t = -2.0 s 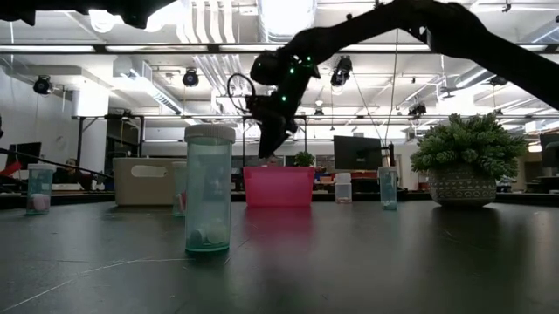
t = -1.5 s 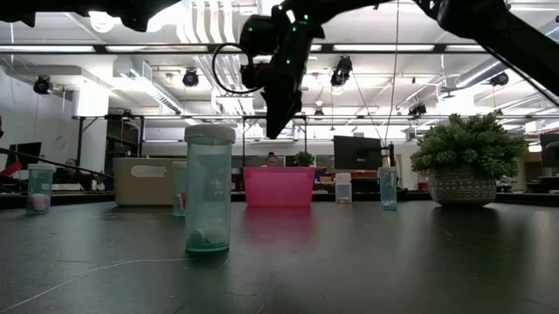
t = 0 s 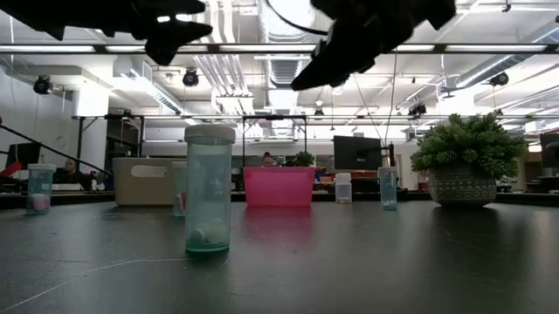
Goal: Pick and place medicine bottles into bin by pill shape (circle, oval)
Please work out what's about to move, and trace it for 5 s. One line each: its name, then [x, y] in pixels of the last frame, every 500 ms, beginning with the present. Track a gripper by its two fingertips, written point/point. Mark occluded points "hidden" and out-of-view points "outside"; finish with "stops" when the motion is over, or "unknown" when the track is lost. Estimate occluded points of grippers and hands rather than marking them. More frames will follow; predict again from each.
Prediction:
teal pill bottle with pale pills: [209, 188] [209, 188] [209, 188] [209, 188] [209, 188] [209, 188] [209, 188] [208, 179] [204, 132] [201, 86] [186, 82]
left gripper: [212, 30]/[205, 8] [254, 5]/[238, 1] outside outside outside [212, 108]/[224, 77] [207, 132]/[214, 127] [214, 140]/[211, 138] [210, 103]/[204, 101] [205, 66]/[197, 65] [190, 72]/[181, 71]
right gripper: [291, 85]/[294, 90] [328, 33]/[329, 38] [349, 18]/[349, 24] [365, 13]/[366, 19] [378, 8]/[379, 14] [376, 7]/[377, 13] [376, 7]/[377, 13] [376, 7]/[377, 13] [376, 7]/[377, 13] [376, 8]/[377, 14] [378, 16]/[379, 22]

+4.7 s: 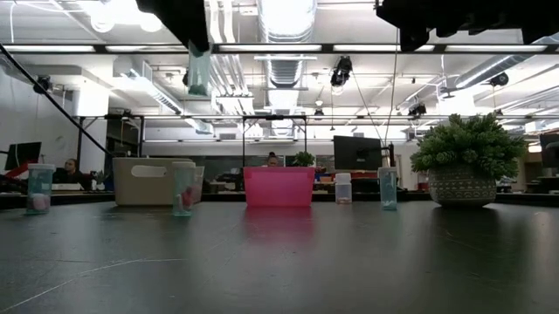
teal pill bottle with pale pills: [199, 67] [177, 100] [158, 157] [158, 175] hidden hidden hidden hidden hidden hidden hidden
left gripper: [204, 51]/[194, 51] [182, 92]/[172, 90] [164, 147]/[153, 144] [164, 165]/[152, 162] [166, 170]/[152, 167] [167, 174]/[152, 172] [169, 167]/[148, 164] [192, 127]/[179, 129] [231, 65]/[230, 58] [230, 36]/[226, 28] [230, 25]/[225, 16]
right gripper: [376, 8]/[377, 14] [376, 19]/[376, 25] [367, 17]/[364, 24] [363, 5]/[362, 13] [364, 7]/[362, 14] [364, 8]/[362, 16] [364, 8]/[362, 16] [364, 13]/[362, 21] [364, 46]/[363, 54] [358, 29]/[362, 39] [339, 56]/[345, 64]

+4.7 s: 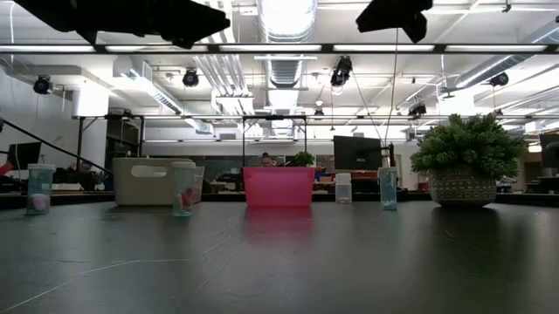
small clear pill bottle: [343, 188] [343, 188] [343, 188] [343, 188] [343, 188] [343, 188] [344, 178] [332, 153] [313, 122] [288, 135] [267, 160]
right gripper: [355, 22]/[362, 32] [328, 79]/[335, 85] [333, 134]/[342, 136] [337, 163]/[354, 164] [335, 178]/[354, 178] [336, 181]/[352, 181] [337, 171]/[352, 171] [326, 146]/[340, 145] [308, 115]/[321, 114] [282, 127]/[297, 126] [262, 152]/[276, 151]

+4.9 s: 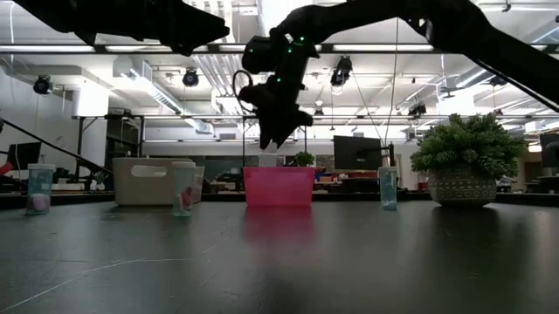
small clear pill bottle: [268, 157] [265, 172] hidden hidden hidden hidden hidden hidden hidden hidden hidden
left gripper: [229, 32]/[224, 21] [229, 32]/[224, 21] [229, 32]/[224, 21] [229, 32]/[224, 21] [229, 32]/[224, 21] [229, 32]/[224, 21] [229, 29]/[223, 17] [228, 21]/[222, 7] [203, 53]/[197, 37] [188, 122]/[187, 112] [185, 170]/[189, 162]
right gripper: [263, 149]/[277, 148] [258, 164]/[272, 163] [258, 177]/[272, 177] [253, 177]/[273, 177] [252, 168]/[265, 168] [263, 126]/[274, 130] [279, 93]/[288, 100] [300, 74]/[306, 83] [308, 83]/[312, 92] [306, 95]/[310, 103] [307, 95]/[310, 103]

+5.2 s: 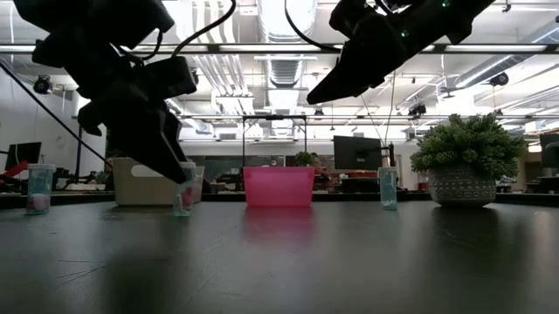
teal pill bottle with red pills: [183, 188] [219, 149] [254, 109] [293, 123] hidden hidden hidden hidden hidden hidden hidden
left gripper: [183, 182]/[189, 171] [219, 142]/[223, 133] [255, 101]/[258, 95] [299, 118]/[291, 117] [298, 167]/[289, 165] [295, 175]/[285, 174] [294, 177]/[285, 176] [297, 176]/[281, 176] [296, 164]/[282, 164] [292, 136]/[284, 135] [285, 62]/[283, 58]
right gripper: [307, 95]/[310, 104] [329, 96]/[332, 103] [350, 97]/[355, 102] [376, 57]/[378, 63] [378, 65]/[381, 71] stops

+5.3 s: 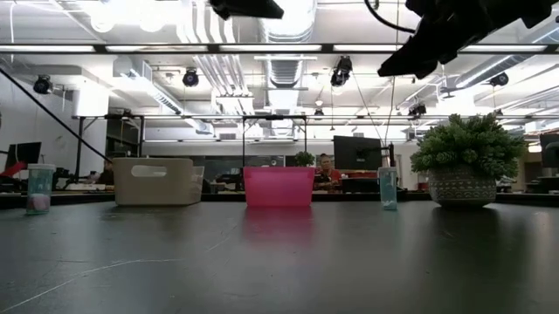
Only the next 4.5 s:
slim teal pill bottle with white pills: [388, 188] [388, 188] [388, 188] [388, 188] [387, 184] [366, 165] [333, 140] [300, 114] [286, 96] [285, 86]
left gripper: [281, 17]/[283, 11] [256, 16]/[258, 10] [232, 15]/[232, 8] [222, 14]/[222, 7] [222, 14]/[222, 7] [235, 36]/[236, 29] [256, 73]/[261, 65] [277, 109]/[285, 101] [287, 119]/[294, 111] [287, 113]/[294, 106]
right gripper: [377, 71]/[382, 77] [381, 112]/[388, 117] [384, 154]/[394, 157] [382, 172]/[391, 175] [381, 167]/[388, 171] [361, 148]/[367, 152] [327, 120]/[334, 125] [294, 93]/[301, 98] [283, 73]/[290, 78] [286, 61]/[293, 65]

